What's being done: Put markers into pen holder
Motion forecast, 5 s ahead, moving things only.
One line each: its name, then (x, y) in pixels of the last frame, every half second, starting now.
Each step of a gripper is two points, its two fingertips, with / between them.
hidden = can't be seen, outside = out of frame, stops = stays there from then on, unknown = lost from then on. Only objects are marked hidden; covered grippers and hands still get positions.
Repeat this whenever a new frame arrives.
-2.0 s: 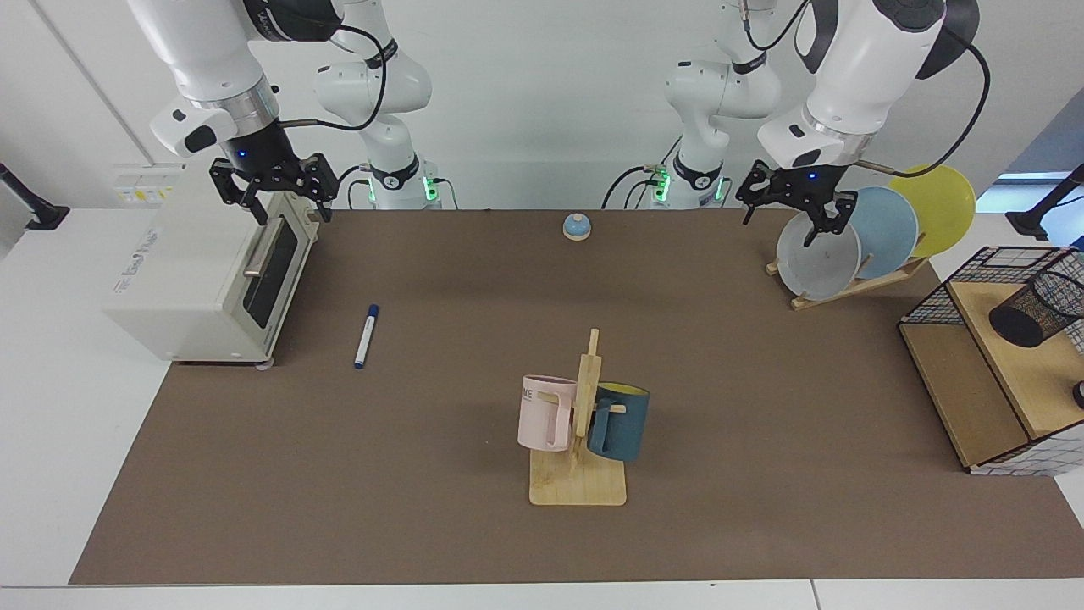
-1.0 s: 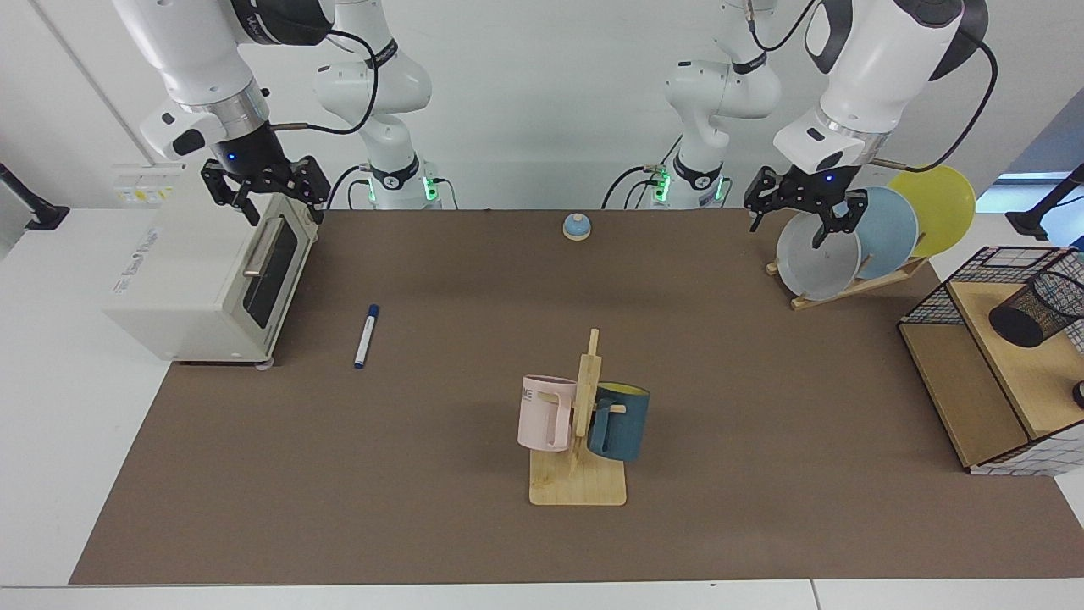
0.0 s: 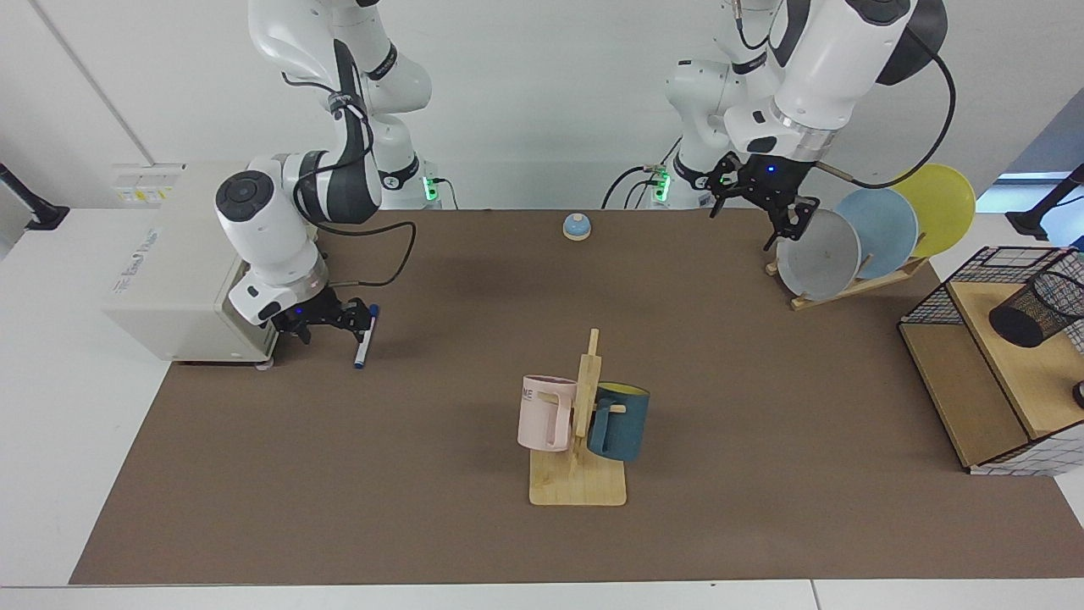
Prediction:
white marker with blue cap: (366, 336) (366, 336) (366, 336) (366, 336) (367, 337) (398, 332) (495, 316) (538, 301) (564, 287) (594, 276) (583, 268)
robot's left gripper: (710, 215)/(759, 247) (681, 204)/(717, 241) (638, 189)/(660, 227) (639, 190)/(658, 228) (660, 196)/(679, 235) (660, 195)/(679, 234) (656, 183)/(674, 222) (634, 175)/(658, 211) (599, 194)/(626, 229) (589, 206)/(614, 241) (586, 225)/(605, 257)
robot's right gripper: (314, 343)/(362, 342) (331, 349)/(376, 351) (335, 352)/(378, 354) (349, 355)/(370, 356) (358, 357)/(366, 358) (419, 346)/(425, 350) (483, 330)/(487, 336) (532, 310)/(535, 317) (556, 295)/(558, 302) (565, 294)/(567, 301) (564, 282)/(567, 289)

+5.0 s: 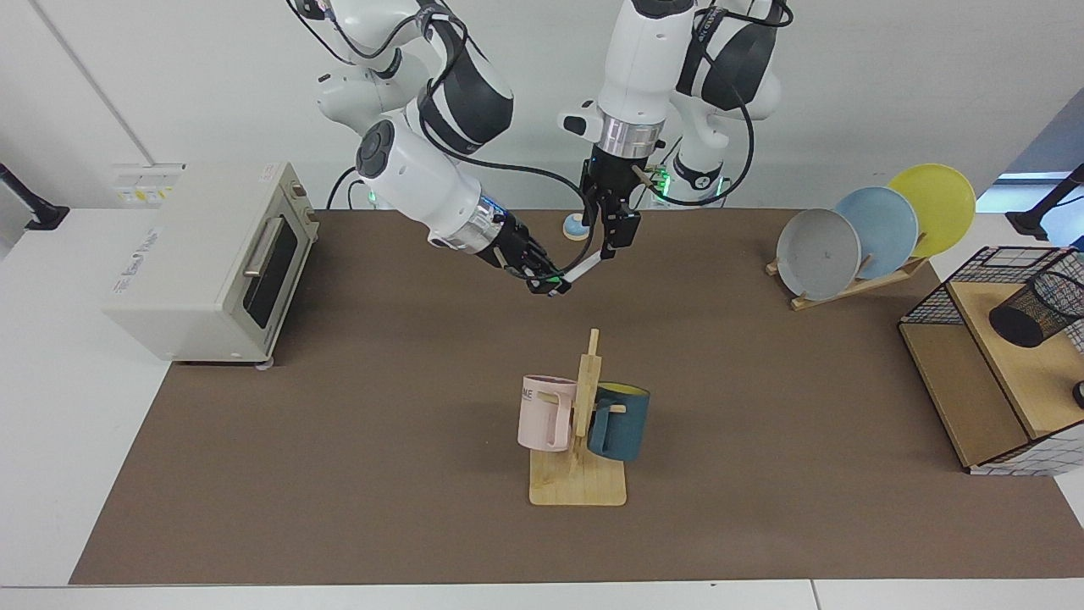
white marker with blue cap: (583, 268) (578, 257) (584, 257) (591, 259) (739, 261) (874, 249) (990, 236) (1070, 241) hidden (1077, 274) (1064, 288)
robot's left gripper: (586, 225)/(605, 257) (595, 246)/(599, 253) (600, 247)/(604, 254) (679, 250)/(685, 257) (814, 238)/(822, 244) (983, 215)/(992, 221) (1078, 208)/outside outside outside outside outside
robot's right gripper: (564, 282)/(567, 289) (559, 269)/(563, 275) (550, 268)/(558, 283) (469, 276)/(497, 305) (381, 276)/(423, 296) (305, 273)/(357, 282) (265, 247)/(326, 248) stops

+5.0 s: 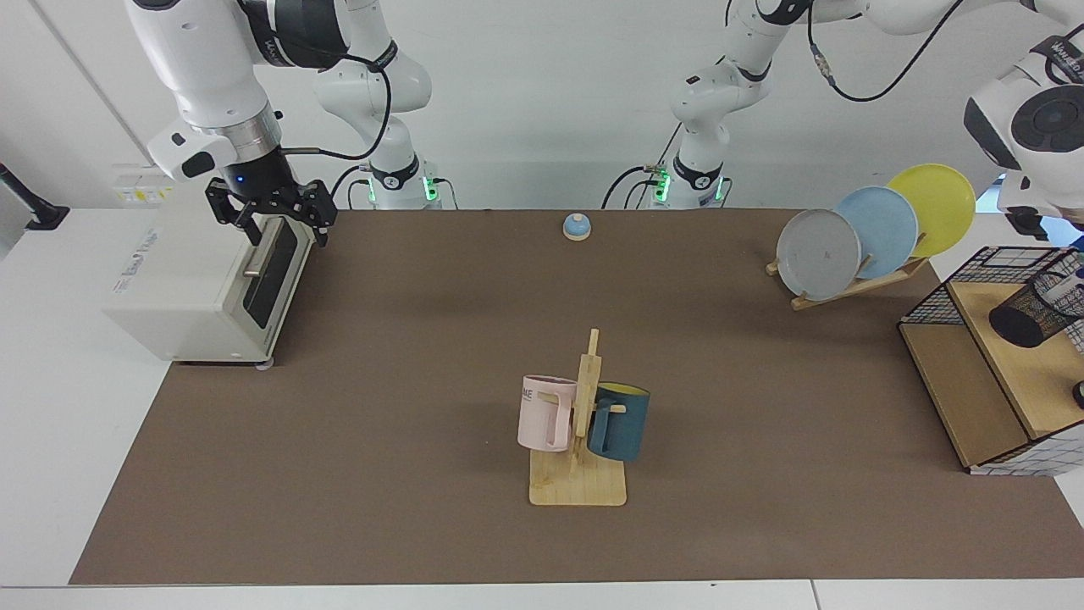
white marker with blue cap: (1064, 288) (1052, 312) stops
robot's left gripper: outside (998, 252)/(1052, 292) (872, 286)/(925, 319) (792, 312)/(847, 327) (789, 313)/(843, 321) (835, 294)/(892, 294) (846, 274)/(909, 272) (811, 242)/(873, 237) (825, 235)/(886, 231) (819, 236)/(881, 235) (813, 235)/(874, 236)

